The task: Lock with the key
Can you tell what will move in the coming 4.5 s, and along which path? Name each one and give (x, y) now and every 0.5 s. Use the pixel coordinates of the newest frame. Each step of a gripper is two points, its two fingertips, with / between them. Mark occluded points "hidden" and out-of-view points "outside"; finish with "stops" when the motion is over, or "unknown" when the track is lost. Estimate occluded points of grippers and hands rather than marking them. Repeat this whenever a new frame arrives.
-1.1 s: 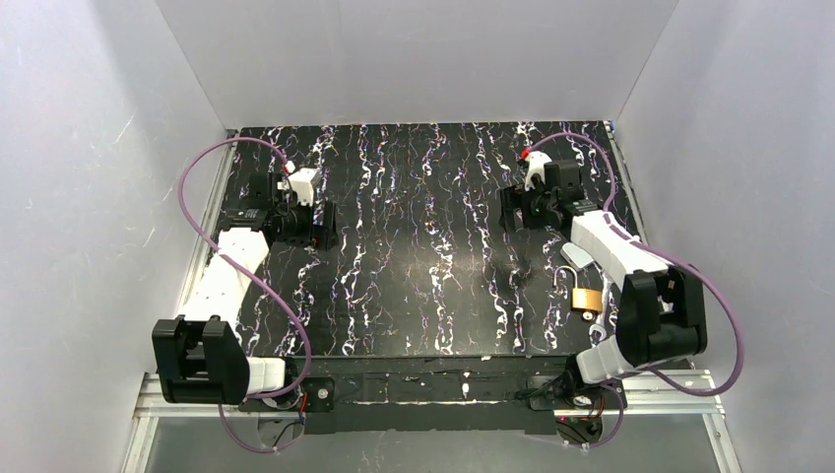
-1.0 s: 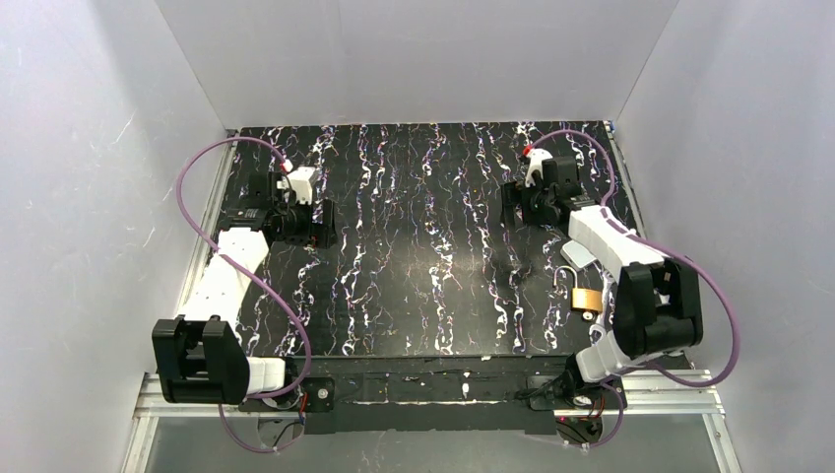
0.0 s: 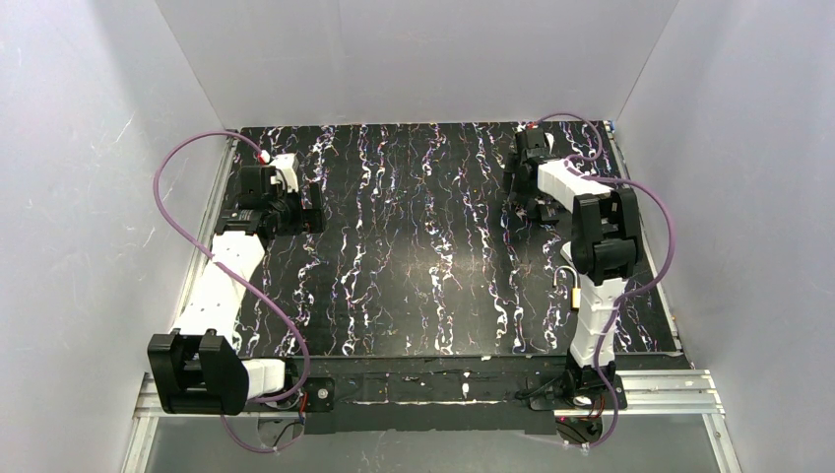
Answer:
black cable lock: (518, 192) (517, 191) (515, 187) (513, 183) (466, 168) (419, 199) (403, 218) (397, 227) (391, 237) (385, 246)
left gripper: (320, 230)/(317, 191) (321, 229)/(318, 191) (327, 227)/(323, 190) (332, 225)/(328, 190) (343, 207)/(335, 176) (361, 201)/(353, 175) (387, 214)/(385, 202) (380, 224)/(379, 213) (373, 234)/(373, 224) (365, 243)/(367, 234)
right gripper: (513, 203)/(510, 175) (515, 206)/(511, 182) (517, 210)/(513, 191) (519, 214)/(515, 200) (497, 199)/(492, 186) (457, 211)/(454, 198) (442, 223)/(442, 210) (441, 236)/(438, 216) (439, 248)/(433, 221) (437, 260)/(428, 226)

